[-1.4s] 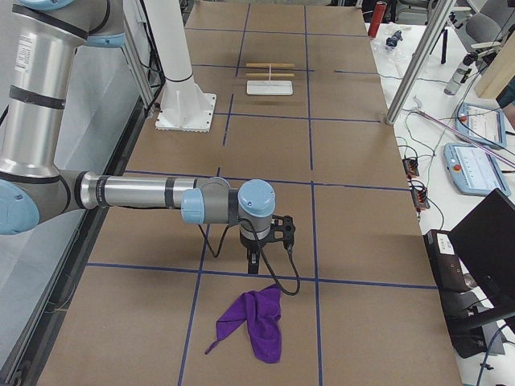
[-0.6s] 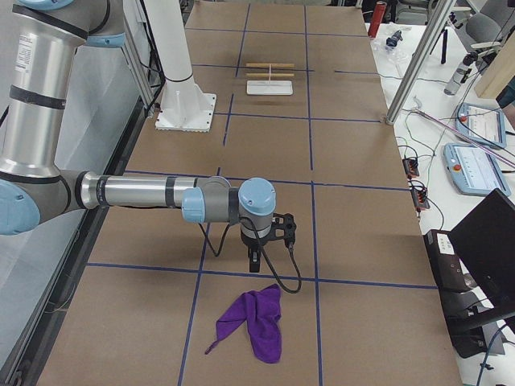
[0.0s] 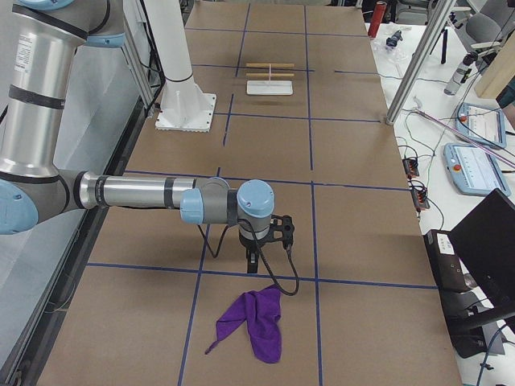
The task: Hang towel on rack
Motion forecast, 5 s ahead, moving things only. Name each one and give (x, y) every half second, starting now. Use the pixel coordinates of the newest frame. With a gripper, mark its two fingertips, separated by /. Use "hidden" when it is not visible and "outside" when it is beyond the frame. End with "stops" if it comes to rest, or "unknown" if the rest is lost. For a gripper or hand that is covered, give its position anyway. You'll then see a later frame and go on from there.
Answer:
purple towel: (254, 321) (254, 321) (254, 321) (255, 320) (256, 319) (257, 317) (268, 279) (288, 198) (295, 132) (291, 95) (292, 73)
robot's left gripper: outside/(286, 1) outside/(286, 2) outside/(287, 2) outside/(287, 2) outside/(287, 2) outside/(287, 2) outside/(288, 2) outside (304, 4)/(308, 5) (304, 19)/(313, 18) (302, 30)/(314, 29)
robot's right gripper: (252, 240)/(252, 268) (251, 244)/(251, 271) (255, 267)/(255, 294) (255, 276)/(255, 302) (258, 284)/(258, 302) (262, 291)/(262, 292) (272, 257)/(272, 259) (288, 179)/(288, 180) (297, 107)/(297, 108) (292, 71)/(291, 72) (293, 56)/(292, 57)

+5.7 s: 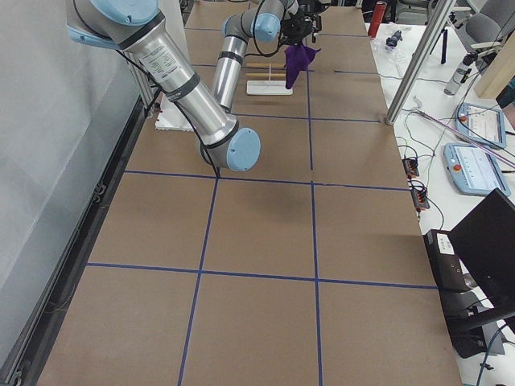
purple towel: (299, 62) (300, 59) (301, 57) (303, 56) (303, 55) (302, 55) (302, 56) (298, 59) (289, 68) (280, 76) (275, 79)
robot's left gripper: (296, 46)/(312, 44) (291, 53)/(307, 51) (287, 52)/(302, 50) (285, 51)/(299, 48) (285, 52)/(299, 49) (285, 52)/(297, 50) (290, 51)/(291, 51) (291, 50)/(291, 50) (292, 49)/(293, 49) (289, 47)/(289, 47) (281, 43)/(282, 43)
robot's right gripper: (301, 47)/(299, 48) (301, 44)/(300, 45) (303, 42)/(302, 43) (304, 40)/(303, 41) (304, 39)/(303, 40) (304, 39)/(303, 40) (304, 39)/(303, 39) (303, 41)/(297, 45) (305, 48)/(287, 62) (305, 60)/(286, 75) (301, 77)/(285, 93)

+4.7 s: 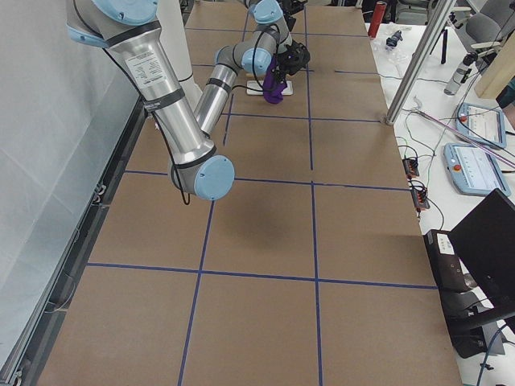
robot's left gripper: (284, 45)/(285, 45) (281, 35)/(281, 35) (283, 32)/(284, 32) (281, 33)/(289, 32) (286, 28)/(290, 28) (298, 10)/(295, 14) outside/(298, 2) outside outside outside outside
robot's right gripper: (303, 68)/(286, 83) (301, 81)/(285, 97) (300, 81)/(284, 97) (300, 83)/(285, 99) (298, 109)/(287, 127) (290, 160)/(289, 181) (276, 217)/(281, 241) (268, 227)/(273, 253) (267, 230)/(269, 256) (263, 234)/(265, 260) (262, 232)/(264, 259)

